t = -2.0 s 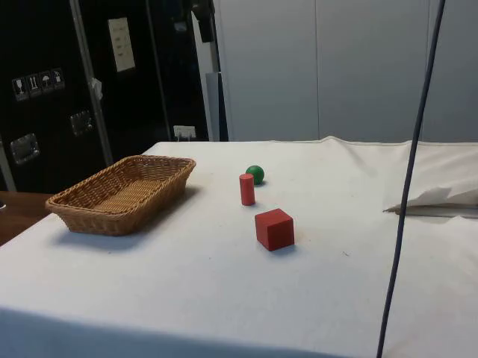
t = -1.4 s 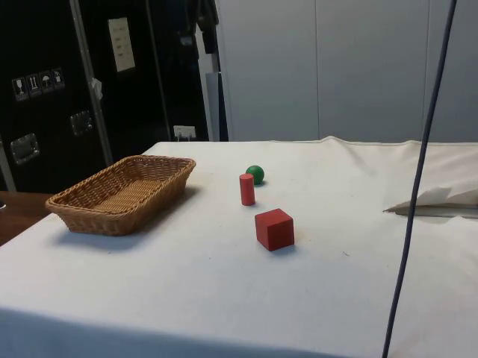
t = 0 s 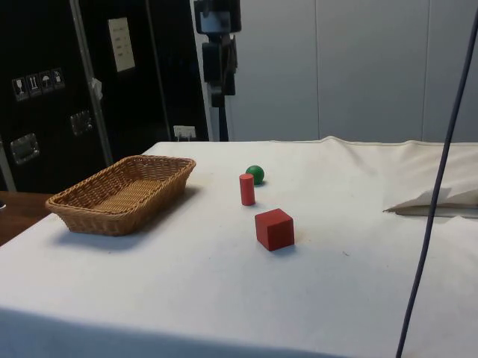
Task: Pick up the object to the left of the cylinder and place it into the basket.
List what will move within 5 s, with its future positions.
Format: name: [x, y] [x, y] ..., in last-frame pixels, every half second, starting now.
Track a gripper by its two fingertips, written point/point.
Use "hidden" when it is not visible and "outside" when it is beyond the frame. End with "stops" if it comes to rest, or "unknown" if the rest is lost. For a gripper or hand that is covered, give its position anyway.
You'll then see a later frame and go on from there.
red cube: [275, 229] [275, 229] [275, 229] [275, 229] [275, 229] [275, 229] [275, 229] [275, 229] [274, 229] [264, 223] [247, 211]
robot gripper: [218, 106]/[229, 94] [232, 122]/[240, 109] [244, 136]/[248, 122] [253, 153]/[253, 136] [262, 178]/[256, 158] [274, 204]/[264, 182] [280, 228]/[267, 202] [285, 241]/[270, 215] [282, 240]/[271, 223] [271, 233]/[262, 217] [252, 220]/[246, 205]

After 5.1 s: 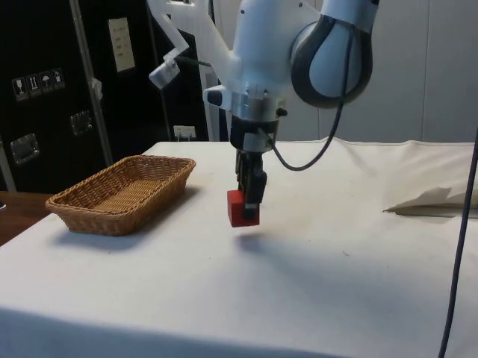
red cube: [243, 208] [227, 186] [207, 163] [187, 145] [167, 139] [151, 137] [143, 142] [137, 154] [134, 165] [134, 175] [134, 182]
robot gripper: [249, 218]/[243, 202] [232, 195]/[228, 181] [211, 173]/[210, 160] [190, 154]/[191, 143] [169, 148]/[172, 138] [152, 145]/[157, 135] [143, 150]/[149, 139] [135, 162]/[143, 151] [132, 172]/[139, 161] [132, 181]/[139, 170] [132, 187]/[139, 175]

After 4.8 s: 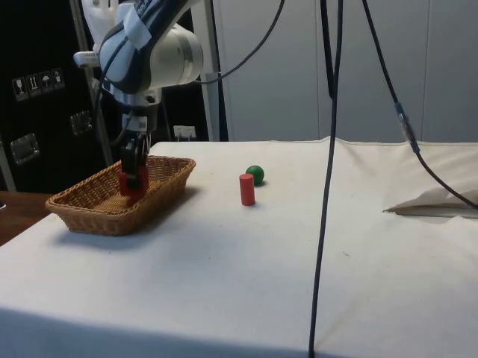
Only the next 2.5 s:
robot gripper: [132, 187]/[139, 176] [131, 187]/[140, 173] [130, 186]/[141, 170] [129, 186]/[142, 169] [127, 181]/[140, 164] [125, 178]/[139, 161]

